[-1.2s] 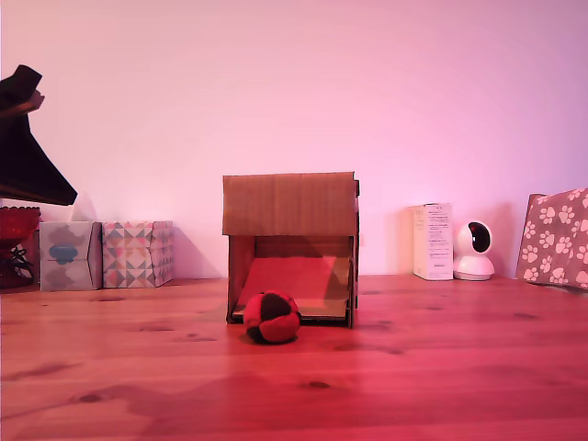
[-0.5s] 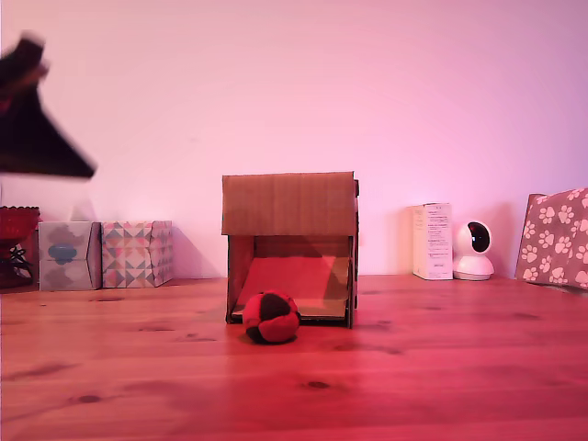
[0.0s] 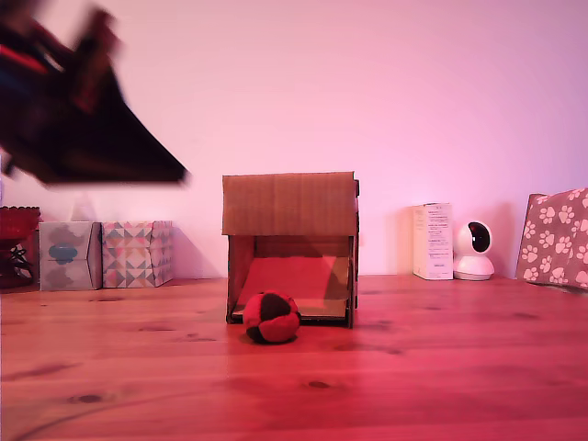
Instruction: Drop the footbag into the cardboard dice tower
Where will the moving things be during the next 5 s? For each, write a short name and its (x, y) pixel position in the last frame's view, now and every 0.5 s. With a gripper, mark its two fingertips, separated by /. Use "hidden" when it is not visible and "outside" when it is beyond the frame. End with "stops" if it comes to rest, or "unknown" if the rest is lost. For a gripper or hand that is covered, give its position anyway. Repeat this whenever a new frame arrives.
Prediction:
red and black footbag: (272, 318) (272, 318) (272, 318) (272, 318) (270, 318) (256, 269) (258, 207) (276, 158) (294, 109) (284, 180) (266, 303)
black robot gripper: (183, 181)/(187, 174) (227, 241)/(226, 235) (278, 260)/(237, 261) (303, 293)/(244, 291) (291, 316)/(255, 310) (269, 266)/(249, 264) (272, 201)/(251, 203) (288, 152)/(268, 155) (304, 103)/(284, 107) (300, 148)/(277, 149) (301, 134)/(274, 139)

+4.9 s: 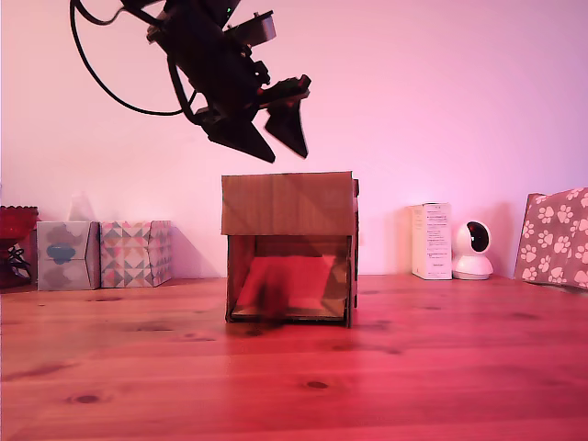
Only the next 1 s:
red and black footbag: (271, 300) (247, 318) (247, 318)
black robot gripper: (306, 157)/(273, 162) (283, 42)/(278, 47) (241, 110)/(237, 115)

